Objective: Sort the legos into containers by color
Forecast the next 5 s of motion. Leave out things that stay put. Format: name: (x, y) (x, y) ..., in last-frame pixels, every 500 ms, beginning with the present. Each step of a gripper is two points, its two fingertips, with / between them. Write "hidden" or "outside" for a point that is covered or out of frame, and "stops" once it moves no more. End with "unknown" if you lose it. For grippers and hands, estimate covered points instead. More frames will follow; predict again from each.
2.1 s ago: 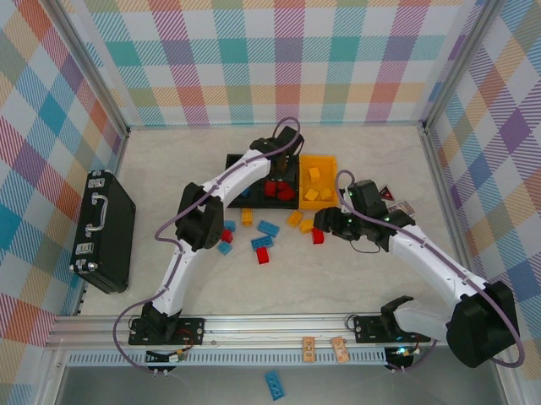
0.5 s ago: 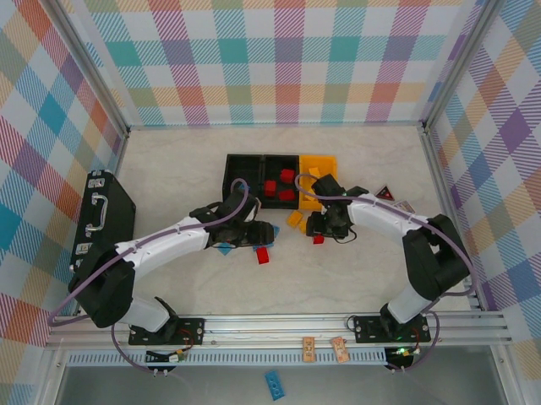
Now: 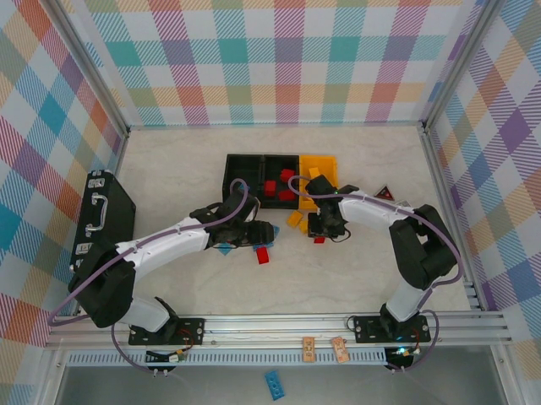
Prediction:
red square brick: (319, 236) (319, 224) (297, 191) (286, 180) (282, 184) stops
robot's left gripper: (256, 238)/(270, 236) (254, 239)/(268, 237) (242, 240)/(257, 237) (235, 242)/(250, 239) (231, 244)/(247, 240) (231, 244)/(247, 240) (241, 245)/(256, 241) (250, 243)/(265, 240) (250, 243)/(266, 241) (250, 244)/(266, 241) (257, 239)/(272, 236)
robot's right gripper: (314, 235)/(323, 235) (317, 223)/(325, 224) (293, 187)/(302, 187) (280, 177)/(288, 176) (278, 178)/(290, 177) (282, 179)/(295, 178) (301, 217)/(316, 215) (300, 226)/(318, 222) (299, 229)/(315, 225) (302, 228)/(313, 225) (313, 207)/(324, 206)

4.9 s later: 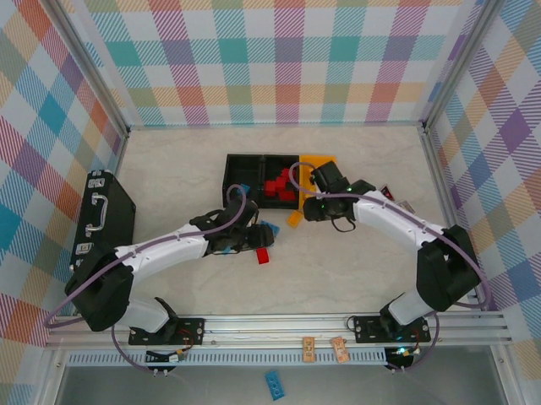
robot's left gripper: (255, 241)/(270, 238) (269, 235)/(284, 233) (269, 235)/(284, 233) (269, 235)/(284, 233) (252, 234)/(268, 231) (216, 235)/(235, 232) (216, 233)/(233, 234) (223, 233)/(233, 234) (229, 224)/(238, 224) (256, 191)/(266, 191) (272, 166)/(281, 167)
robot's right gripper: (310, 212)/(322, 211) (311, 187)/(323, 188) (313, 179)/(325, 179) (313, 181)/(328, 181) (311, 178)/(326, 180) (292, 219)/(306, 217) (290, 226)/(303, 225) (289, 226)/(302, 225) (289, 224)/(302, 223) (301, 219)/(313, 221) (303, 220)/(316, 222)

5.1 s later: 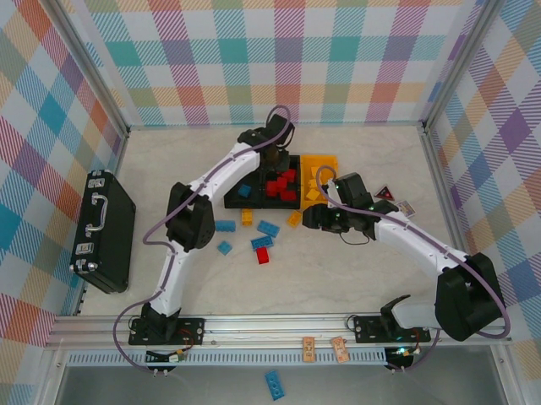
long blue brick: (225, 225) (225, 225) (225, 225) (225, 225) hidden hidden hidden hidden hidden (246, 173) (246, 178)
robot's left gripper: (273, 164)/(281, 165) (269, 162)/(283, 165) (264, 172)/(279, 174) (231, 205)/(249, 207) (210, 220)/(237, 220) (210, 225)/(233, 223) (214, 226)/(231, 225) (220, 197)/(238, 195) (235, 176)/(252, 174) stops
robot's right gripper: (304, 220)/(316, 222) (305, 220)/(318, 222) (305, 219)/(317, 222) (290, 225)/(303, 226) (280, 231)/(293, 230) (280, 231)/(293, 230) (280, 230)/(293, 230) (276, 216)/(289, 215) (276, 211)/(290, 211) stops

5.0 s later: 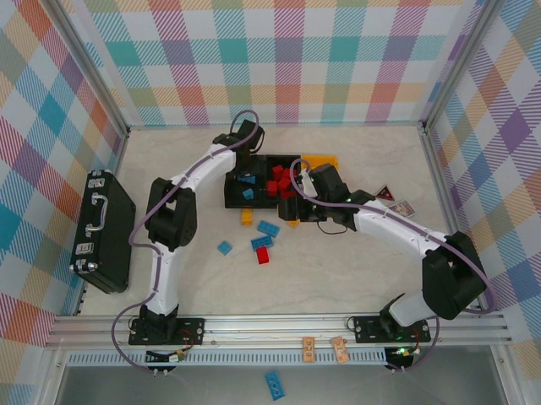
yellow oblong brick: (294, 219) (294, 219) (294, 219) (294, 219) hidden hidden hidden hidden (328, 181) hidden hidden
robot's left gripper: (235, 174)/(255, 171) (232, 181)/(253, 178) (231, 213)/(251, 211) (231, 223)/(251, 221) (231, 226)/(251, 223) (238, 227)/(258, 224) (251, 230)/(270, 228) (254, 234)/(273, 232) (254, 234)/(273, 232) (248, 231)/(267, 229) (219, 243)/(242, 240)
robot's right gripper: (280, 212)/(293, 212) (282, 211)/(297, 212) (294, 220)/(314, 225) (285, 217)/(304, 223) (295, 224)/(305, 227) (309, 221)/(317, 222) (316, 188)/(324, 190) (318, 176)/(326, 176) (321, 176)/(333, 175) (321, 175)/(334, 175) (302, 216)/(316, 217)

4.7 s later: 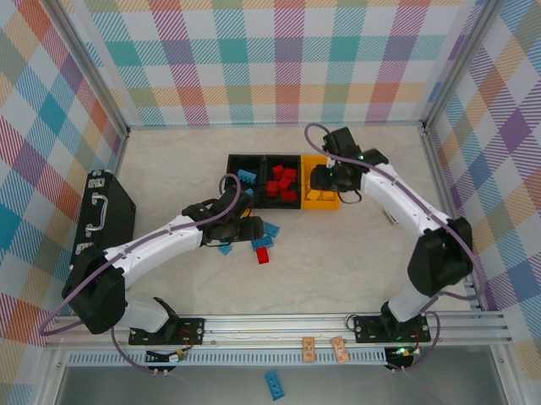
small blue square brick: (224, 247) hidden hidden hidden hidden hidden hidden hidden hidden hidden (237, 183)
robot's left gripper: (237, 232)/(258, 230) (211, 253)/(235, 247) (216, 252)/(236, 244) (220, 250)/(229, 247) (221, 237)/(230, 235) (232, 194)/(240, 192) (235, 186)/(243, 184) (233, 187)/(247, 184) (234, 190)/(250, 187) (234, 220)/(252, 218) (234, 224)/(251, 223)
robot's right gripper: (315, 183)/(329, 184) (285, 227)/(299, 227) (277, 226)/(290, 226) (277, 228)/(290, 229) (277, 228)/(290, 228) (276, 227)/(289, 227) (276, 226)/(288, 226) (276, 225)/(288, 226) (277, 227)/(291, 227) (277, 230)/(292, 229) (274, 236)/(288, 235)

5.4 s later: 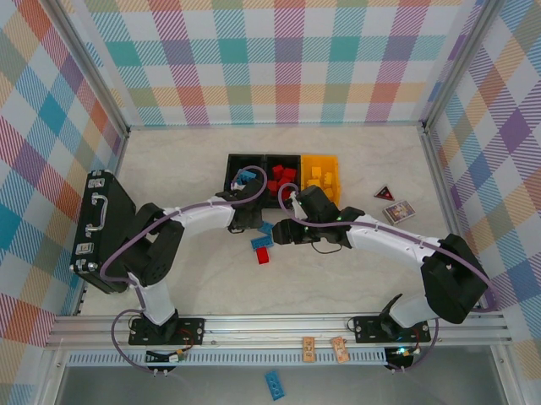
robot's left gripper: (240, 220)/(254, 219) (239, 220)/(258, 218) (238, 221)/(255, 218) (235, 225)/(244, 223) (240, 223)/(248, 222) (279, 202)/(287, 202) (309, 190)/(317, 189) (319, 186)/(331, 185) (309, 192)/(324, 191) (270, 218)/(288, 217) (254, 225)/(280, 229)
robot's right gripper: (274, 236)/(288, 235) (275, 237)/(288, 235) (275, 237)/(289, 236) (275, 238)/(288, 237) (279, 234)/(292, 233) (309, 219)/(323, 222) (332, 223)/(345, 229) (336, 225)/(349, 231) (334, 227)/(347, 234) (310, 232)/(323, 235) (301, 233)/(314, 236)

